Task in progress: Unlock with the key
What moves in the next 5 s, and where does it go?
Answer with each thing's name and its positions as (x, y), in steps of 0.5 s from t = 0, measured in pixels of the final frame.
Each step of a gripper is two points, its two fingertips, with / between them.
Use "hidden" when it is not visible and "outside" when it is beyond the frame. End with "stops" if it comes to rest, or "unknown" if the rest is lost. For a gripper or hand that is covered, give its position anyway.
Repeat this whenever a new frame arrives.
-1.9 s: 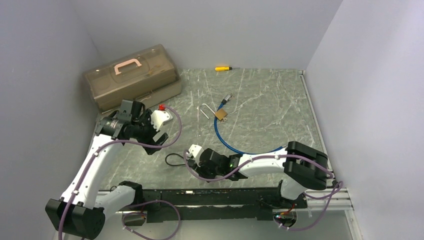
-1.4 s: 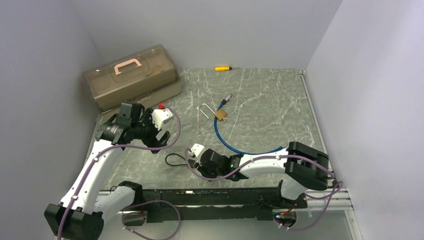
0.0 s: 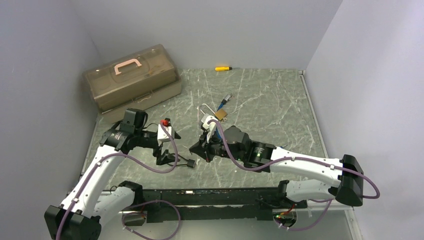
robot's left gripper: (180, 139)/(180, 160) (180, 131)/(179, 153) (176, 137)/(174, 158) (180, 140)/(179, 150) (181, 143)/(180, 144) (179, 146)/(179, 146) (180, 158)/(180, 158) (184, 164)/(184, 164) (184, 164)/(184, 164) (186, 159)/(186, 159) (185, 159)/(185, 159)
robot's right gripper: (190, 148)/(190, 148) (189, 152)/(190, 152) (189, 153)/(189, 153) (185, 149)/(185, 149) (184, 148)/(184, 147) (183, 148)/(184, 146) (197, 148)/(201, 139) (192, 155)/(194, 146) (191, 160)/(191, 153) (189, 159)/(188, 153) (187, 155)/(187, 155)

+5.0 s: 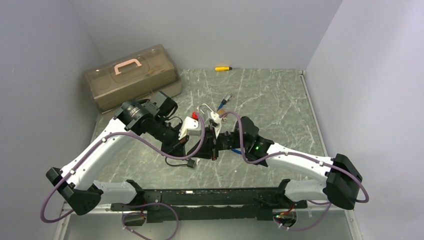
black cable padlock: (180, 161) (180, 161) (180, 161) (180, 161) (180, 161) (180, 161) (180, 161) (180, 161) (180, 159) (177, 139) (176, 133)
small keys on a ring: (189, 157) (191, 157) (203, 158) (212, 155) (213, 151) (213, 148) (216, 147) (218, 144) (219, 144) (215, 144) (210, 141)
robot's left gripper: (185, 159)/(185, 159) (182, 139)/(184, 158) (178, 143)/(180, 162) (185, 147)/(183, 166) (186, 144)/(185, 163) (188, 146)/(186, 165) (192, 154)/(187, 169) (194, 159)/(190, 169) (192, 163)/(192, 164) (191, 141)/(191, 144) (190, 129)/(190, 134)
robot's right gripper: (187, 155)/(187, 154) (190, 153)/(190, 153) (206, 155)/(206, 155) (211, 151)/(211, 151) (212, 146)/(213, 146) (212, 143)/(213, 143) (215, 142)/(215, 141) (218, 138)/(218, 138) (219, 139)/(219, 139) (216, 142)/(216, 142) (208, 136)/(208, 136)

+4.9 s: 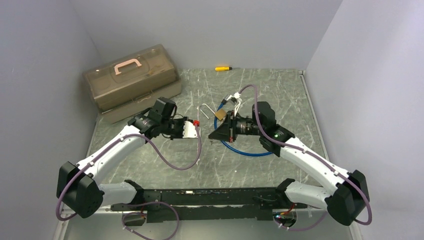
black cable padlock: (176, 133) hidden (164, 126) (168, 134) (177, 125) stops
small keys on a ring: (210, 141) (209, 143) (208, 133) (206, 139) (203, 141) (202, 138) (201, 138) (199, 138) stops
robot's left gripper: (191, 130)/(190, 135) (186, 118)/(186, 123) (180, 123)/(180, 128) (186, 140)/(185, 145) (190, 130)/(190, 134) stops
robot's right gripper: (209, 136)/(209, 135) (207, 137)/(207, 137) (207, 128)/(207, 128) (203, 138)/(203, 138) (203, 138)/(203, 137) (201, 133)/(202, 133) (199, 134)/(199, 134) (197, 134)/(197, 134) stops

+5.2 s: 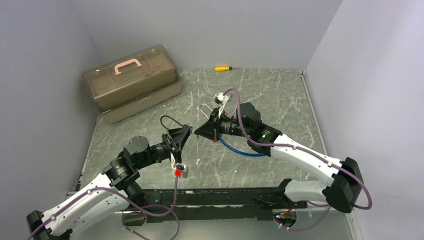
black cable padlock: (176, 124) (173, 124) (171, 123) (171, 123) (175, 126) (181, 130) (187, 136) (192, 142) (193, 142) (193, 142) (191, 137)
small keys on a ring: (196, 135) (193, 135) (191, 134) (191, 137) (193, 140) (205, 141) (222, 141) (230, 140) (229, 138) (228, 136) (226, 136)
robot's left gripper: (189, 130)/(190, 133) (188, 128)/(188, 132) (186, 128)/(186, 131) (186, 129)/(186, 132) (188, 133)/(187, 135) (194, 139)/(193, 142) (199, 142)/(198, 147) (202, 150)/(202, 156) (201, 152)/(201, 158) (199, 154)/(199, 158) (197, 153)/(198, 158)
robot's right gripper: (195, 131)/(195, 131) (192, 132)/(192, 132) (189, 131)/(189, 131) (188, 132)/(188, 132) (189, 136)/(189, 136) (202, 138)/(203, 138) (223, 137)/(223, 136) (230, 134)/(231, 134) (229, 133)/(230, 132) (227, 132)/(228, 132) (226, 131)/(226, 131)

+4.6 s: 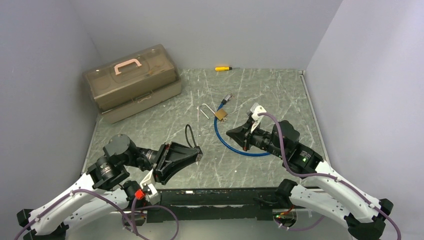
black cable padlock: (193, 143) (191, 135) (180, 127) (181, 124) stops
small keys on a ring: (228, 136) (225, 136) (217, 135) (210, 134) (208, 136) (207, 136) (205, 133) (204, 132) stops
robot's left gripper: (198, 154)/(199, 158) (198, 149)/(198, 153) (194, 130)/(194, 135) (194, 127)/(195, 132) stops
robot's right gripper: (227, 132)/(227, 131) (225, 131)/(225, 131) (215, 130)/(216, 129) (208, 128)/(208, 127) (205, 132)/(205, 132) (204, 131)/(204, 131) (202, 128)/(202, 128) (201, 128)/(202, 128) stops

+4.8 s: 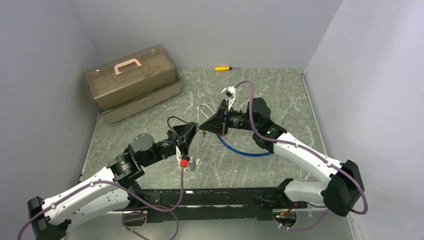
black cable padlock: (183, 125) (181, 124) (180, 124) (179, 124) (177, 124) (176, 124) (175, 123) (174, 122) (176, 123) (179, 123) (180, 119)
small keys on a ring: (202, 131) (200, 131) (198, 131) (198, 129) (198, 128) (197, 126) (197, 124) (195, 123) (196, 121) (197, 121) (199, 123)
robot's left gripper: (195, 126)/(196, 131) (195, 126)/(195, 130) (194, 126)/(194, 130) (193, 123)/(194, 127) (192, 123)/(193, 128) (192, 122)/(192, 127) (190, 117)/(192, 122) (189, 119)/(190, 124) (191, 121)/(192, 126) (194, 120)/(196, 125) (190, 110)/(193, 115)
robot's right gripper: (199, 127)/(199, 127) (198, 126)/(198, 126) (197, 127)/(197, 127) (196, 124)/(196, 124) (195, 123)/(195, 123) (194, 122)/(194, 122) (193, 117)/(193, 117) (192, 118)/(192, 118) (191, 117)/(192, 117) (194, 115)/(195, 115) (196, 119)/(196, 119)

